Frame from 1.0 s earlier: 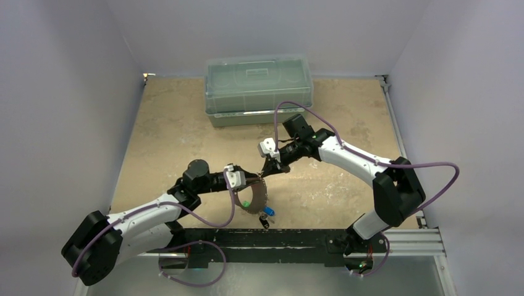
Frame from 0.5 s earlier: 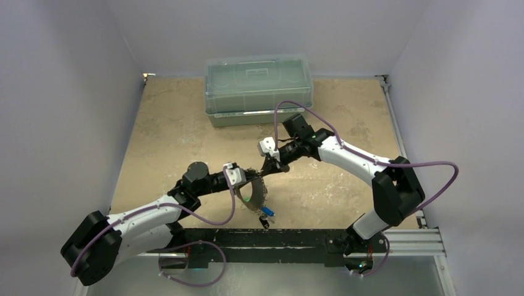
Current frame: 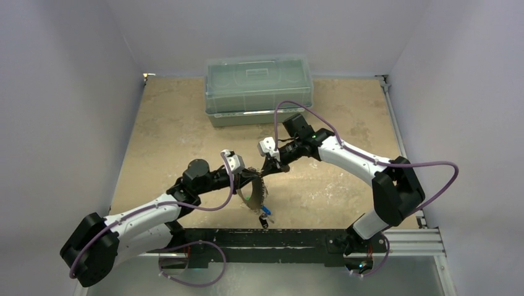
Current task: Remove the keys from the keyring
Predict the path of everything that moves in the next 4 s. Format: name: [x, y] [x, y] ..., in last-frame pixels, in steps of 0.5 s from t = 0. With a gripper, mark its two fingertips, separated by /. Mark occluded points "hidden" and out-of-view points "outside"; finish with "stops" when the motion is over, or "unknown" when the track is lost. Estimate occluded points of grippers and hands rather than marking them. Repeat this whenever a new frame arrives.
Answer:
small key with black tag: [264, 173] [264, 173] [264, 174] [263, 174] [278, 165] [301, 170] [312, 179] stops
robot's left gripper: [258, 174]/[258, 174] [260, 172]/[261, 173] [255, 163]/[255, 163] [250, 156]/[251, 156] [236, 148]/[250, 159] [219, 157]/[232, 175] [214, 160]/[226, 179] [211, 152]/[227, 169] [170, 120]/[194, 125]
robot's right gripper: [260, 175]/[260, 175] [261, 175]/[261, 175] [261, 176]/[261, 176] [261, 176]/[260, 175] [276, 163]/[276, 163] [302, 169]/[302, 168] [312, 181]/[313, 176] [307, 179]/[316, 160] [331, 139]/[350, 130]

